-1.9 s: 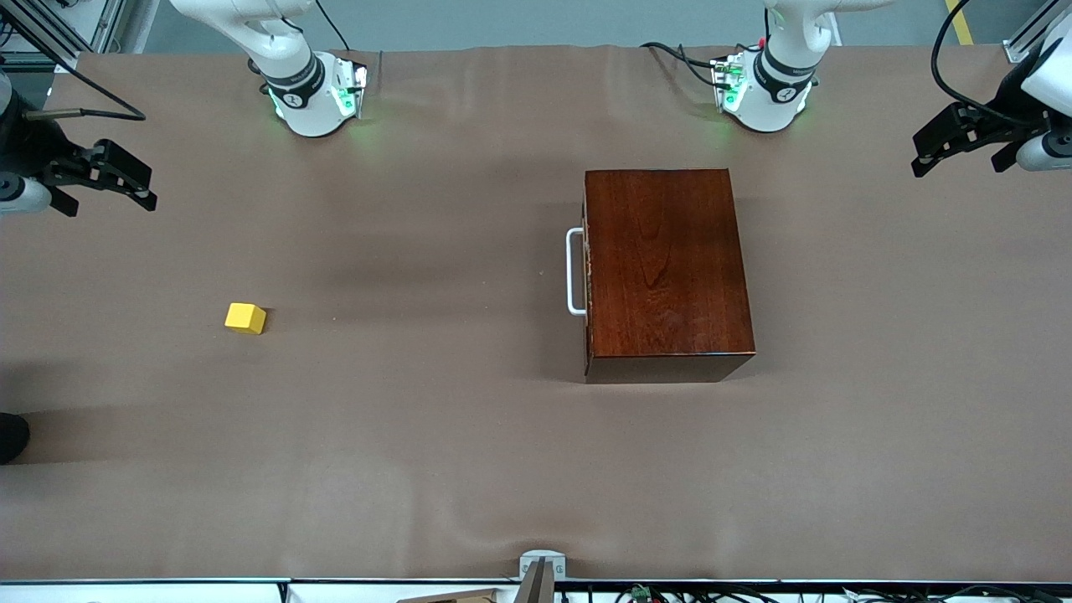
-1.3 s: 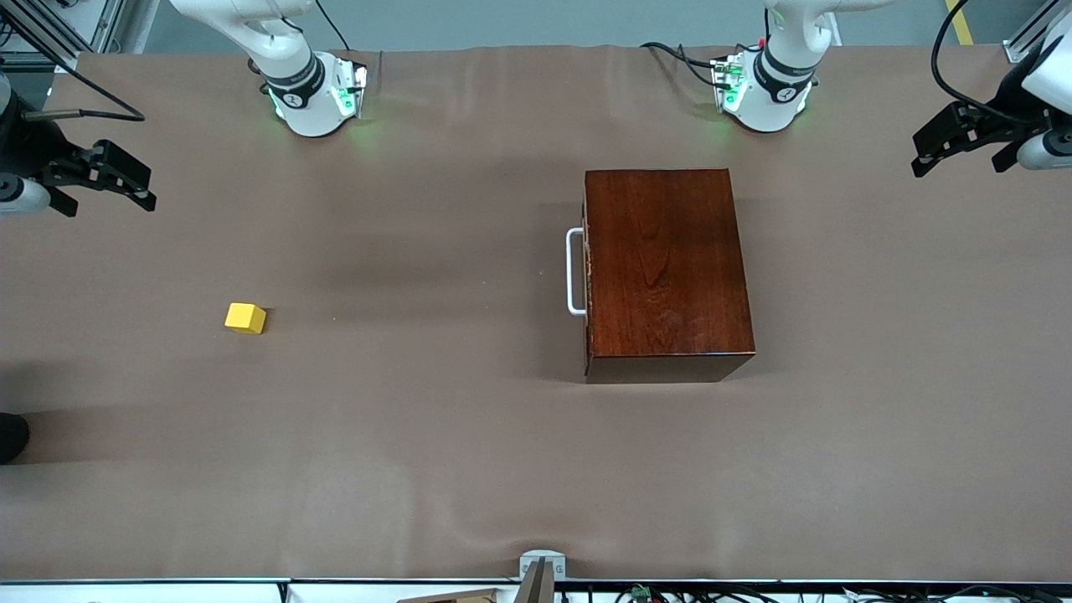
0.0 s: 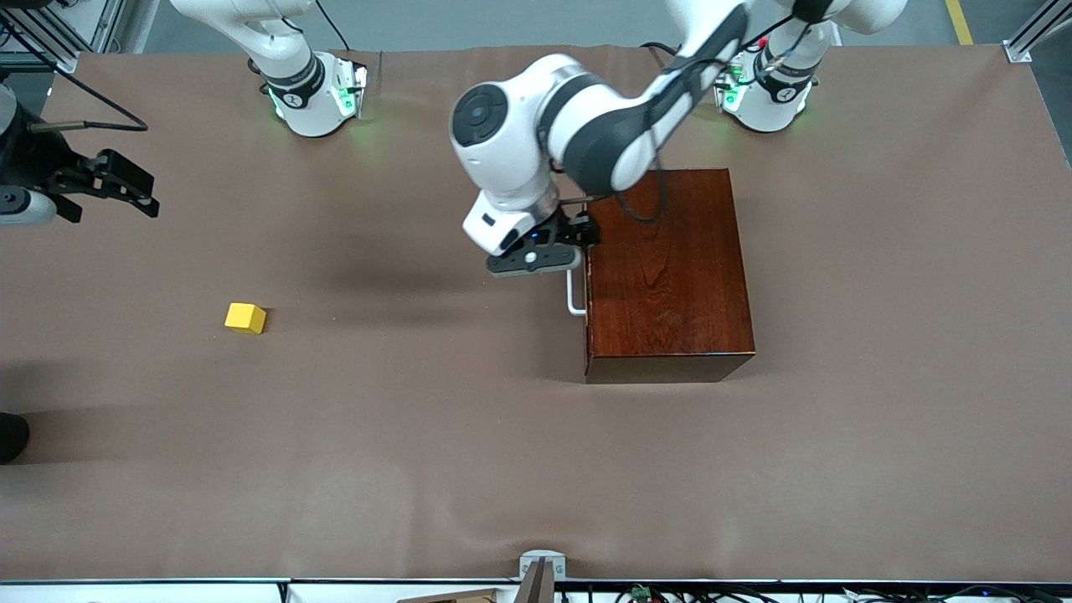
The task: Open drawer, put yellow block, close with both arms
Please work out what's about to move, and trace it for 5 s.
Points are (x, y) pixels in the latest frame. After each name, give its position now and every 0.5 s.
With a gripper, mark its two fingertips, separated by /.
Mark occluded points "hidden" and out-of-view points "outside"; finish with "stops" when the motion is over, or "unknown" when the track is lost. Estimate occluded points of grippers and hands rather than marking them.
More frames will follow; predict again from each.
wooden drawer with white handle: (655, 276) (655, 276) (655, 276) (633, 276) (613, 276) (593, 276) (573, 276) stops
robot's left gripper: (533, 258)/(585, 252) (524, 278)/(570, 268) (530, 280)/(573, 270) (515, 283)/(559, 271) (485, 282)/(530, 271) (463, 283)/(509, 272) (442, 287)/(488, 276) (435, 288)/(483, 277) (467, 271)/(522, 253) (688, 235)/(754, 204) (902, 231)/(979, 204)
robot's right gripper: (83, 216)/(154, 211) (77, 219)/(148, 215) (90, 243)/(156, 242) (102, 276)/(162, 278) (129, 281)/(185, 284) (156, 303)/(207, 307) (182, 322)/(229, 325) (196, 327)/(240, 329) (215, 322)/(257, 322) (223, 317)/(249, 314) (220, 312)/(244, 309)

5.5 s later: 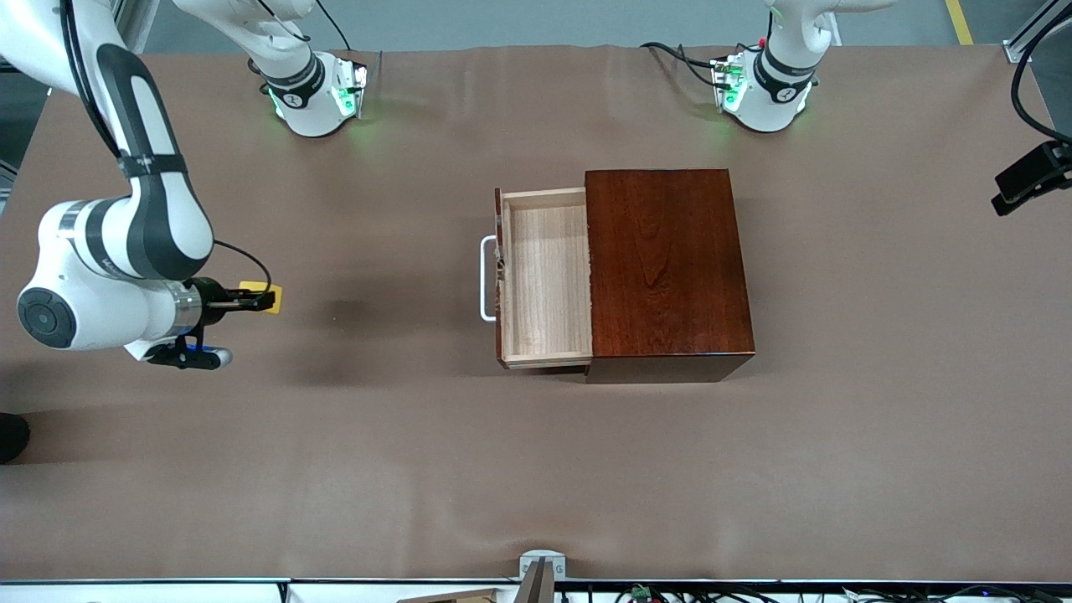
yellow block: (260, 298) (311, 273) (370, 245) (437, 231) (503, 228) (530, 238) (540, 252) (541, 259) stops
robot's left gripper: (1001, 208)/outside (981, 181)/(1070, 172) (972, 167)/(1060, 160) (952, 169)/(1036, 165) (940, 170)/(1021, 168) (941, 172)/(1023, 169) (943, 172)/(1025, 170) (943, 173)/(1025, 170) (932, 172)/(1013, 171) (833, 170)/(910, 171) (646, 194)/(712, 188)
robot's right gripper: (244, 293)/(271, 295) (287, 268)/(316, 277) (352, 241)/(380, 255) (423, 226)/(446, 246) (493, 223)/(510, 247) (529, 230)/(541, 256) (533, 245)/(543, 270) (532, 248)/(541, 273) (524, 239)/(539, 283) (479, 255)/(492, 306) (396, 267)/(417, 320)

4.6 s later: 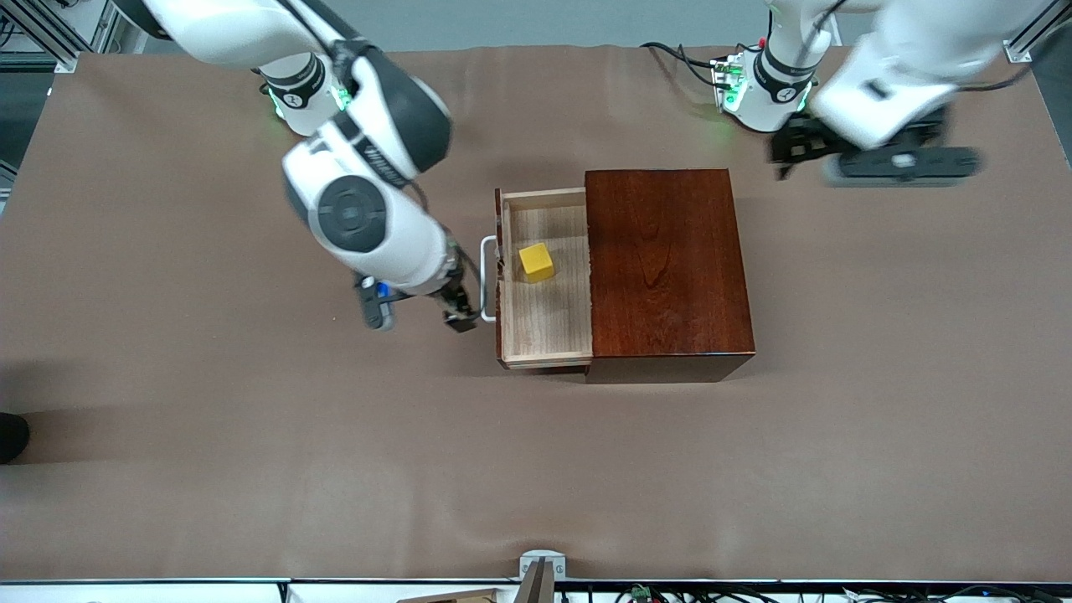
yellow block: (536, 261) (536, 261) (536, 261) (536, 261) (536, 261) (536, 261) (586, 261) hidden hidden hidden hidden
wooden drawer with white handle: (568, 276) (568, 276) (568, 276) (568, 276) (568, 276) (568, 276) (621, 276) (651, 276) stops
robot's left gripper: (780, 175)/(854, 175) (588, 199)/(649, 188) (466, 246)/(515, 227) (410, 261)/(451, 240) (418, 283)/(450, 258) (446, 293)/(474, 262) (502, 299)/(523, 260) (546, 304)/(562, 262) (547, 310)/(563, 266) (653, 299)/(685, 247) (839, 260)/(893, 221)
robot's right gripper: (454, 260)/(470, 313) (373, 269)/(399, 320) (303, 267)/(339, 312) (234, 249)/(283, 283) (153, 234)/(216, 250) (89, 224)/(160, 223) (89, 206)/(159, 201) stops

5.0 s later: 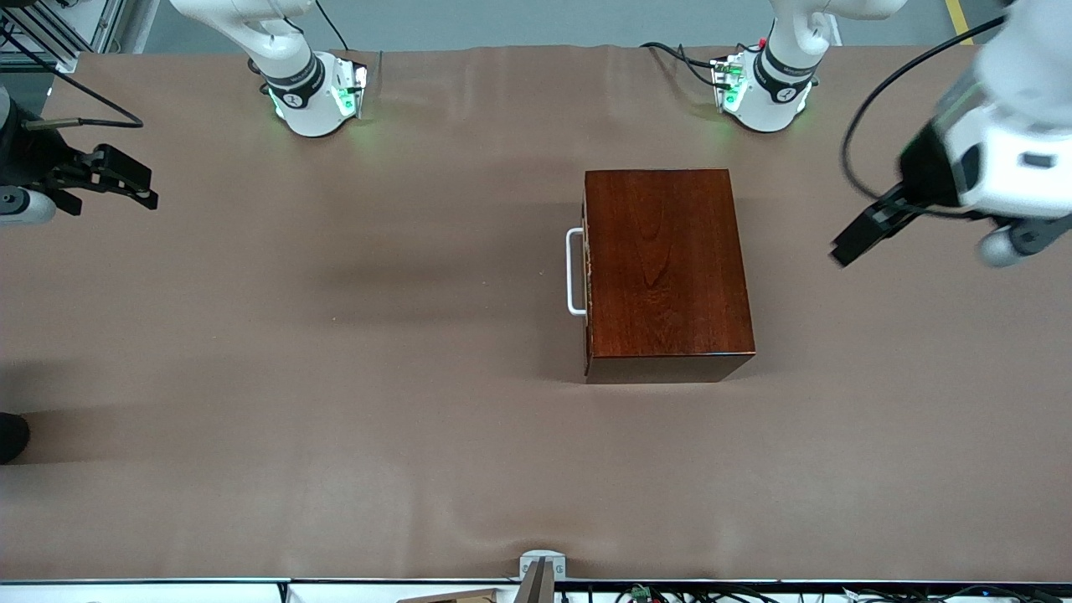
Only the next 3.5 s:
robot's left gripper: (839, 260)/(893, 221) (925, 182)/(995, 162) (925, 145)/(1001, 139) (922, 143)/(1000, 143) (925, 145)/(1003, 145) stops

